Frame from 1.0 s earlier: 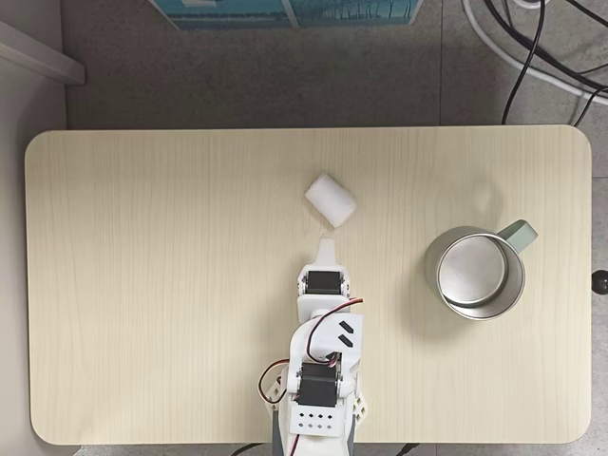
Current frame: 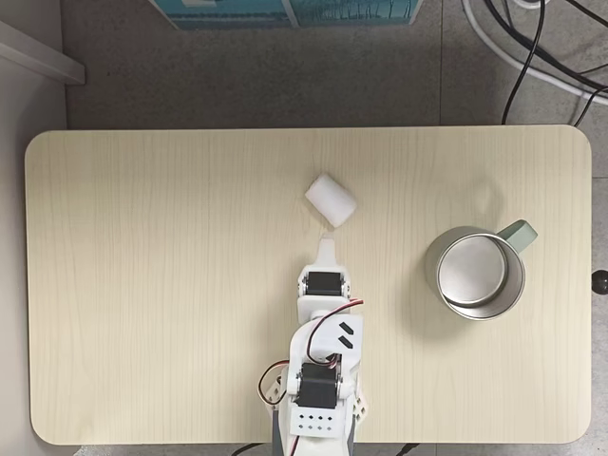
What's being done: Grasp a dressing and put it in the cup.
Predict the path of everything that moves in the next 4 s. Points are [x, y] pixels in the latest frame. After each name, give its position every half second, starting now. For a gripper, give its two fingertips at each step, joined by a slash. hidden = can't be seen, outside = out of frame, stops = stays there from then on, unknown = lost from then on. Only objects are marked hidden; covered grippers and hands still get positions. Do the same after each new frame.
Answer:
white gauze dressing roll: [331, 200] [331, 200] hidden hidden hidden [349, 215] [418, 256] hidden [482, 259]
white robot gripper: [327, 238]/[327, 234] [355, 204]/[336, 230] [353, 194]/[332, 224] [345, 190]/[323, 217] [342, 194]/[325, 216] [348, 201]/[337, 218] [423, 245]/[412, 259] [490, 264]/[477, 277] [519, 251]/[484, 277]

